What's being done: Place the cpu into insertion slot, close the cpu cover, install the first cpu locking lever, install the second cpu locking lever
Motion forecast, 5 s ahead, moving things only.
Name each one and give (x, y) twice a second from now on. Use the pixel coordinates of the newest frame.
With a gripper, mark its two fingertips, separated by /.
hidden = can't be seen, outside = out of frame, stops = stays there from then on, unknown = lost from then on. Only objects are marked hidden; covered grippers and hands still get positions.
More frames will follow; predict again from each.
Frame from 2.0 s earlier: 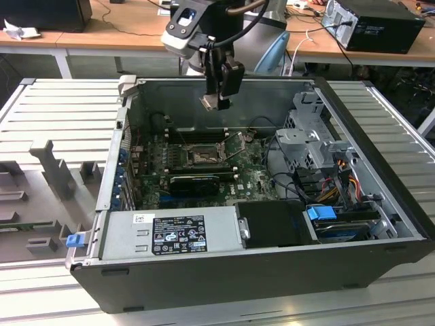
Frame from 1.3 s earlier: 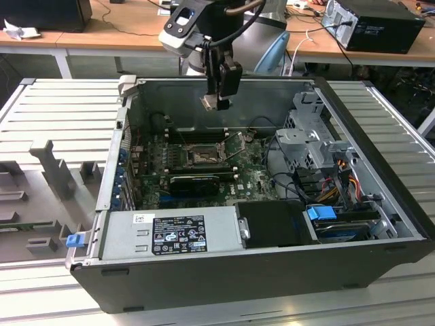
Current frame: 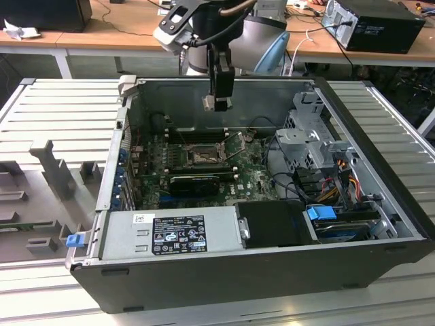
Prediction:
square silver CPU: (217, 103) (217, 106) (217, 108) (216, 110) (216, 111) (216, 112) (216, 113) (216, 115) (215, 115) stops
gripper: (220, 111)/(216, 97) (220, 114)/(216, 100) (219, 117)/(216, 103) (219, 118)/(216, 104) (219, 120)/(216, 106) (219, 121)/(216, 107) (219, 122)/(216, 108) (219, 123)/(215, 109) (219, 124)/(215, 110) stops

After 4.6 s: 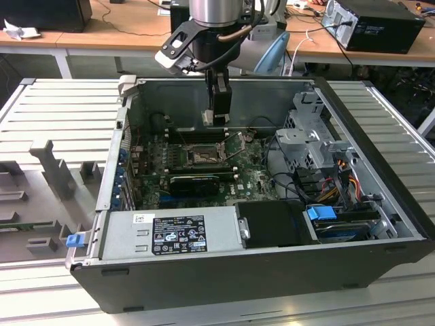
square silver CPU: (215, 117) (215, 119) (215, 120) (215, 122) (215, 125) (215, 127) (214, 130) (214, 134) (214, 138) (213, 141) (213, 144)
gripper: (218, 126)/(215, 112) (218, 127)/(215, 113) (218, 129)/(215, 115) (218, 131)/(215, 117) (218, 133)/(215, 119) (218, 134)/(215, 120) (217, 138)/(215, 124) (216, 143)/(214, 128) (215, 146)/(214, 132) (215, 148)/(214, 134) (215, 152)/(213, 137)

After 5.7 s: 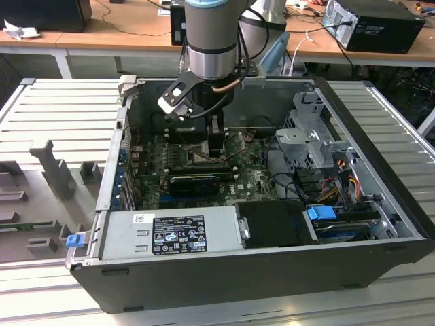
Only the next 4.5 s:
square silver CPU: (213, 148) (212, 151) (211, 153) (209, 153) (208, 153) stops
gripper: (214, 157)/(213, 142) (214, 160)/(213, 146) (214, 160)/(212, 146) (212, 159)/(210, 145) (208, 159)/(206, 146) (207, 160)/(206, 146) (207, 162)/(205, 148) stops

